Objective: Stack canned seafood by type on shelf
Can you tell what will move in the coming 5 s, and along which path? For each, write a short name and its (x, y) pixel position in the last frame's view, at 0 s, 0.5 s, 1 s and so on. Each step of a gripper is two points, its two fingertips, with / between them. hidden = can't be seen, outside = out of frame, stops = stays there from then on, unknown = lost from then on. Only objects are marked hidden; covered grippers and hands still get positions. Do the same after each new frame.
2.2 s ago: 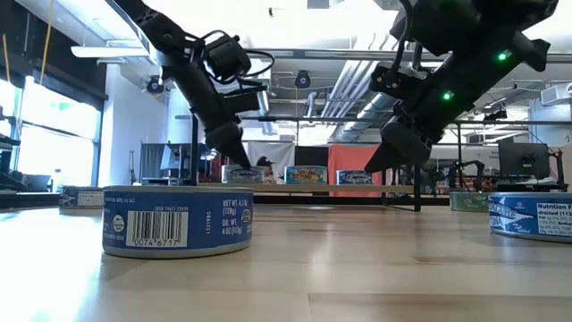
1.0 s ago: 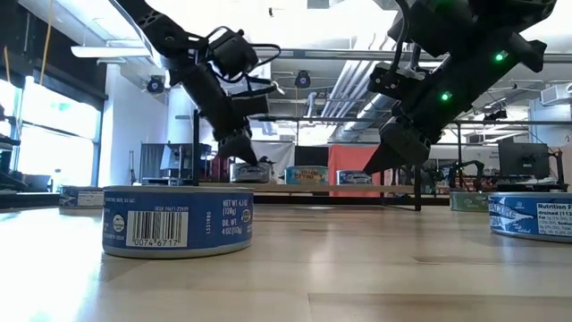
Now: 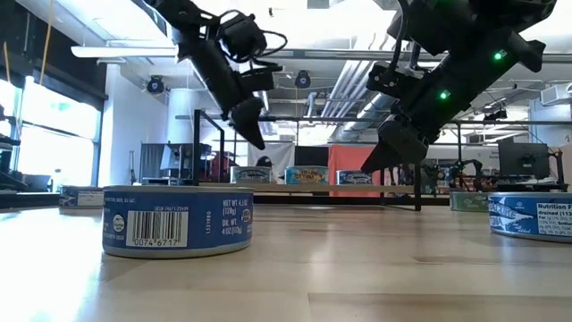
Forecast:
robot's left gripper: (260, 149)/(261, 149) (251, 179)/(251, 179) (246, 180)/(246, 180) (252, 163)/(252, 163) (280, 104)/(280, 104) (279, 105)/(279, 105) (261, 112)/(261, 112) stops
robot's right gripper: (364, 169)/(372, 158) (361, 169)/(370, 158) (361, 170)/(369, 159) (360, 170)/(369, 159) (350, 172)/(358, 166) (341, 159)/(346, 160) (337, 152)/(341, 156) (337, 150)/(340, 154) (371, 87)/(368, 98) (531, 54)/(509, 87) outside

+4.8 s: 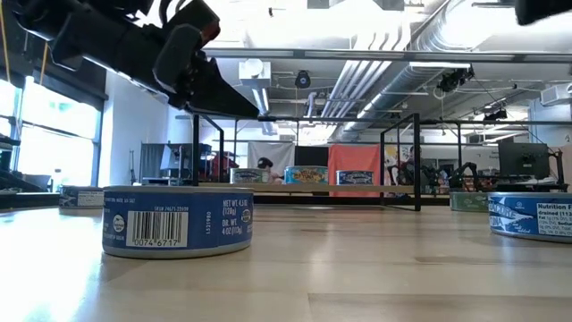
blue can with fish label: (542, 216) (542, 216) (492, 213) (422, 210) (356, 203) (347, 201) (346, 199) (339, 193) (340, 186) (358, 178) (365, 159)
robot's left gripper: (258, 115)/(258, 115) (257, 114)/(257, 114) (264, 100)/(264, 100) (288, 82)/(288, 82) (312, 139)/(306, 141) (316, 193)/(306, 207) (315, 198)/(314, 199) (320, 180)/(320, 180) (339, 152)/(339, 152) (352, 135)/(352, 135) (330, 132)/(325, 133)
robot's right gripper: outside outside (544, 209)/(529, 201) (457, 198)/(456, 198) (371, 186)/(371, 186) (371, 185)/(371, 185) (372, 183)/(372, 183) (367, 159)/(356, 152) (371, 183)/(358, 165) (351, 173)/(347, 159) (363, 164)/(362, 160)

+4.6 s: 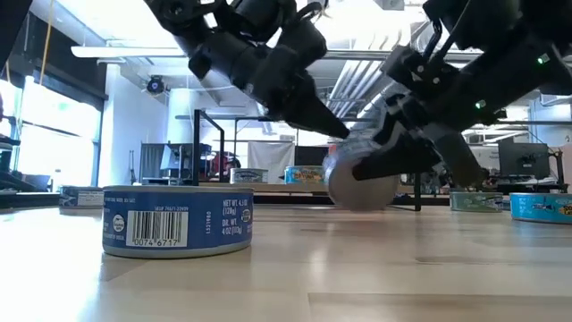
blue can with fish label: (362, 176) (366, 154) (369, 132) (366, 118) (357, 108) (349, 131) (348, 149) (371, 148) (371, 152) (363, 159) (364, 167)
robot's left gripper: (347, 135)/(347, 134) (331, 133)/(326, 134) (327, 116)/(329, 113) (330, 118)/(331, 109) (341, 108)/(343, 110) (334, 131)/(334, 134) (339, 133)/(340, 138) (329, 138)/(333, 147) (300, 165)/(309, 173) stops
robot's right gripper: (354, 176)/(352, 167) (366, 154)/(365, 152) (365, 115)/(366, 115) (364, 113)/(365, 113) (346, 92)/(346, 93) (349, 82)/(349, 90) (345, 129)/(341, 118) (354, 139)/(352, 134) (367, 142)/(367, 132) (359, 165)/(357, 155) (358, 166)/(354, 144)

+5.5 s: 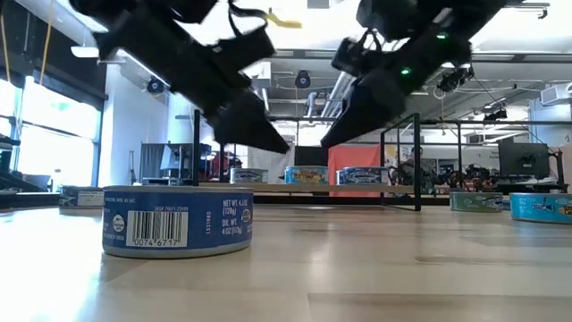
robot's left gripper: (279, 140)/(286, 150) (215, 90)/(214, 87) (188, 101)/(195, 98) (183, 114)/(191, 112) (184, 115)/(193, 113) (185, 113)/(194, 111) (195, 101)/(202, 99) (201, 93)/(209, 90) stops
robot's right gripper: (324, 145)/(323, 145) (332, 120)/(337, 129) (324, 133)/(332, 139) (321, 149)/(330, 152) (352, 153)/(355, 152) outside (533, 158)/(532, 153) (477, 174)/(480, 172) (480, 193)/(480, 193) (486, 201)/(486, 201) (466, 184)/(466, 184)

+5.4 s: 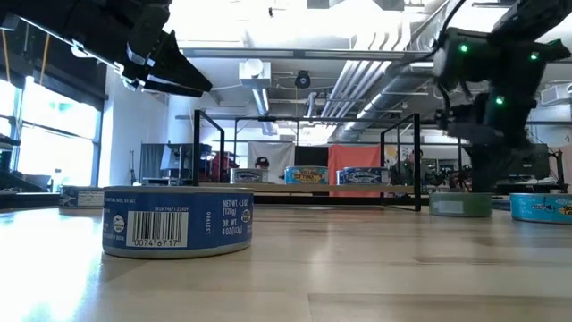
green seafood can: (460, 205) (346, 206) (249, 206) (251, 205) (257, 205) (255, 205) (249, 204) (246, 202) (254, 194) (262, 185) (268, 180)
robot's left gripper: (203, 93)/(211, 88) (203, 93)/(211, 89) (207, 118)/(203, 109) (218, 193)/(215, 194) (206, 148)/(207, 149) (233, 169)/(231, 171) (242, 195)/(238, 202) (251, 184)/(251, 184) (260, 168)/(260, 168) (268, 151)/(268, 151) (274, 132)/(274, 140)
robot's right gripper: (480, 199)/(480, 199) (353, 206)/(353, 206) (262, 154)/(262, 154) (295, 206)/(295, 206) (293, 204)/(293, 204) (295, 203)/(295, 203) (288, 192)/(288, 192) (310, 125)/(310, 125) (311, 200)/(298, 178) (280, 207)/(279, 188) (291, 194)/(295, 189)

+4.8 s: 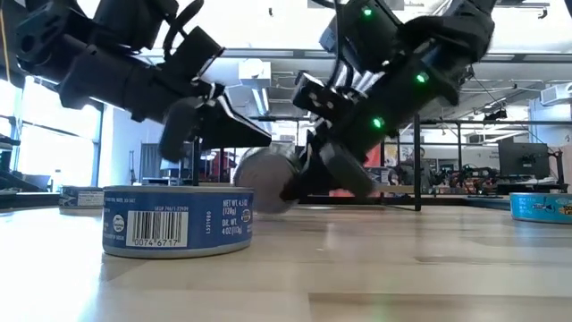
green seafood can: (267, 180) (268, 181) (269, 182) (258, 132) (250, 93) (257, 119) (265, 146) (260, 146) (254, 129) (248, 101) (242, 73)
robot's left gripper: (269, 141)/(269, 143) (283, 133)/(283, 152) (275, 163)/(274, 174) (257, 137)/(260, 141) (254, 45)/(250, 39) (257, 72)/(254, 67) (273, 98)/(273, 105) (270, 140)/(266, 151) (252, 152)/(249, 157) (233, 141)/(230, 146) (249, 83)/(244, 81)
robot's right gripper: (283, 193)/(284, 185) (283, 193)/(287, 189) (282, 194)/(285, 190) (304, 215)/(309, 208) (250, 64)/(258, 71) (255, 91)/(261, 91) (266, 157)/(269, 155) (256, 152)/(260, 150) (261, 161)/(264, 160) (288, 151)/(288, 146) (317, 133)/(317, 135)

